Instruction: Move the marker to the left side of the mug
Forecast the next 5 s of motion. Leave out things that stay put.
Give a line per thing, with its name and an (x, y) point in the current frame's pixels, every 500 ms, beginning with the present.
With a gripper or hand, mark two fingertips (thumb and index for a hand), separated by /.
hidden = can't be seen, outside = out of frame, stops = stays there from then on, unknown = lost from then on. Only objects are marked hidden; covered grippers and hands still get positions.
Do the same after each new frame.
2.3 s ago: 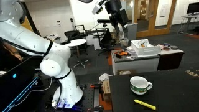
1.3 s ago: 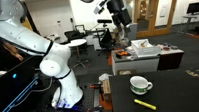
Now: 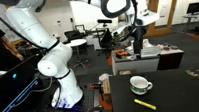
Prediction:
human hand on the right: (23, 58)/(22, 61) (23, 58)/(23, 61) (23, 58)/(23, 60) (25, 57)/(25, 60) (28, 56)/(27, 59) (30, 55)/(30, 58) stops
gripper: (140, 58)/(141, 49) (134, 70)/(141, 62) (133, 79)/(142, 72) (134, 83)/(143, 75) (136, 83)/(144, 75) (140, 87)/(148, 79) (142, 96)/(150, 88) (149, 102)/(153, 91) (147, 102)/(149, 91) (147, 105)/(150, 94) (146, 108)/(150, 98)

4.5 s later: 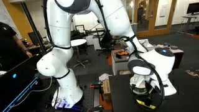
yellow marker: (145, 105) (145, 104) (145, 104) (147, 104) (148, 102) (148, 97) (150, 88) (146, 78) (141, 72) (138, 70) (137, 69)
human hand on the left: outside outside outside outside outside outside outside (3, 40)/(6, 43) (4, 39)/(7, 43) (8, 40)/(11, 43) (8, 42)/(11, 45)
gripper: (147, 105)/(150, 94) (146, 108)/(151, 98) (147, 108)/(149, 103) (149, 108)/(151, 106) (149, 107)/(151, 105) (150, 101)/(152, 99) (152, 91)/(153, 88) (150, 81)/(150, 78) (144, 73)/(144, 72) (141, 71)/(140, 70) (140, 68)/(138, 67)

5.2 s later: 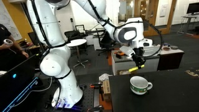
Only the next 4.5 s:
yellow marker: (136, 68) (136, 68) (132, 68) (132, 70) (133, 71) (133, 72) (133, 75) (133, 77) stops
human hand on the left: (7, 43)/(11, 46) (1, 45)/(4, 49) (1, 45)/(4, 49) (4, 47)/(7, 50) (5, 48)/(8, 51) (6, 49)/(9, 52) (5, 46)/(8, 49) (2, 44)/(7, 47) outside outside
gripper: (140, 68)/(138, 67) (139, 69)/(138, 68) (135, 69)/(134, 67) (134, 70)/(132, 69) (136, 72)/(134, 71) (135, 72)/(134, 71) (139, 74)/(135, 70) (144, 72)/(138, 66) (143, 69)/(139, 62) (137, 73)/(137, 66)

